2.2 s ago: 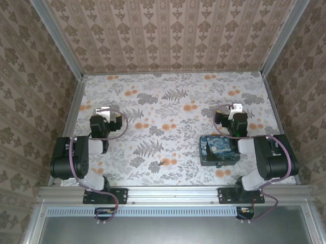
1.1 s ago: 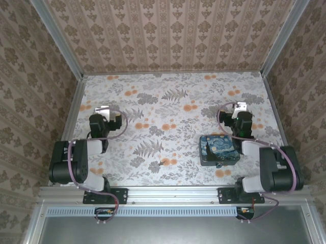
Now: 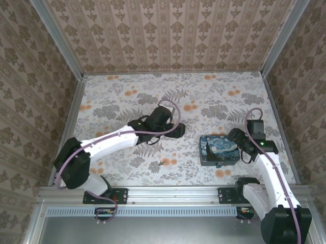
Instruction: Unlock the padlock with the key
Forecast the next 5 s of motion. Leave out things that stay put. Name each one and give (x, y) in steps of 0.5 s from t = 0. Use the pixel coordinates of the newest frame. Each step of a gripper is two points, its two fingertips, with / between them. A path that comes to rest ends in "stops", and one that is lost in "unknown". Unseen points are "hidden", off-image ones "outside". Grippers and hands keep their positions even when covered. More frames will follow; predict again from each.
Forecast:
blue Starry Night tin box with lock: (220, 150) (219, 150) (210, 145) (192, 134) (177, 125) stops
robot's left gripper: (164, 125)/(182, 128) (188, 144)/(204, 146) (192, 145)/(208, 145) (171, 130)/(186, 126) (160, 124)/(174, 119) (144, 121)/(157, 114) (132, 122)/(145, 114) (125, 127)/(138, 118) stops
robot's right gripper: (232, 135)/(246, 145) (228, 142)/(238, 150) (222, 140)/(228, 146) (199, 126)/(205, 131) (187, 118)/(194, 124) (193, 110)/(201, 116) (170, 147)/(180, 146) (153, 159)/(162, 154) (155, 162)/(163, 158) (156, 168)/(163, 163) (160, 168)/(164, 165)

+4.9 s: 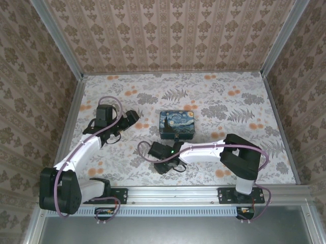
robot's left gripper: (125, 126)/(137, 117) (125, 126)/(137, 117) (125, 126)/(137, 116) (148, 128)/(158, 118) (159, 129)/(163, 115) (167, 121)/(166, 107) (166, 120)/(164, 106) (165, 119)/(163, 106) (164, 119)/(163, 109) (165, 119)/(164, 110) (163, 119)/(163, 114)
robot's right gripper: (160, 169)/(164, 165) (162, 166)/(163, 165) (166, 154)/(167, 154) (170, 138)/(171, 138) (167, 124)/(168, 124) (162, 115)/(163, 116) (163, 117)/(163, 117) (161, 118)/(161, 118) (165, 123)/(166, 123) stops

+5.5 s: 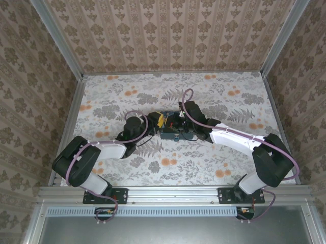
small metal key: (164, 123) (162, 117) (161, 111) (160, 107) (161, 106) (162, 105) (163, 105) stops
robot's left gripper: (163, 118)/(162, 114) (162, 117)/(162, 116) (158, 114)/(158, 114) (158, 103)/(158, 103) (161, 100)/(161, 100) (160, 99)/(160, 99) (161, 100)/(161, 100) stops
robot's right gripper: (167, 121)/(167, 121) (167, 121)/(167, 121) (173, 124)/(179, 127) (179, 110)/(190, 116) (172, 101)/(175, 105) (167, 101)/(168, 104) (166, 102)/(166, 104) stops

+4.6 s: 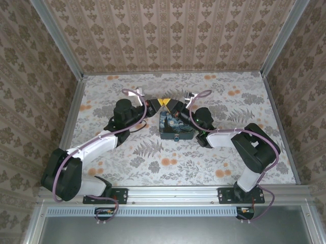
robot's left gripper: (162, 101)/(162, 101) (163, 102)/(163, 102) (162, 101)/(162, 101) (161, 100)/(161, 100) (160, 99)/(161, 99) (152, 100)/(157, 97) (155, 99)/(158, 98) (156, 99)/(158, 98) (157, 98)/(158, 98) stops
robot's right gripper: (164, 100)/(164, 101) (165, 102)/(165, 102) (165, 104)/(165, 105) (162, 103)/(163, 104) (162, 103)/(162, 103) (162, 104)/(162, 105) (161, 105)/(161, 106) (161, 106)/(161, 106) (160, 106)/(160, 106) (164, 105)/(165, 108) (163, 97)/(163, 100)

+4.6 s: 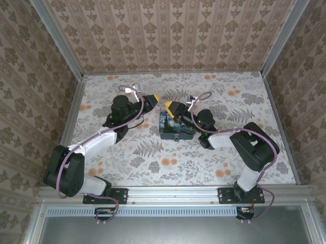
small metal key: (164, 105) (161, 105) (159, 104) (157, 104) (157, 104) (157, 105) (157, 104) (157, 103) (158, 104) (158, 105) (157, 107)
robot's right gripper: (166, 104)/(166, 107) (162, 98)/(162, 101) (159, 101)/(159, 104) (158, 102)/(159, 104) (159, 102)/(159, 103) (158, 103)/(158, 103) (159, 103)/(159, 103) (160, 101)/(160, 103) (160, 102)/(160, 103) (160, 104)/(160, 105) (159, 104)/(159, 106)

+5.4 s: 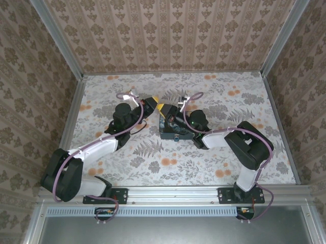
robot's right gripper: (157, 106)/(158, 107) (158, 107)/(158, 108) (159, 105)/(159, 106) (159, 105)/(159, 106) (159, 105)/(159, 105) (160, 106)/(160, 106) (161, 108)/(161, 108) (161, 108)/(161, 108) (161, 108)/(161, 109) (168, 106)/(168, 109) (163, 103)/(163, 104)

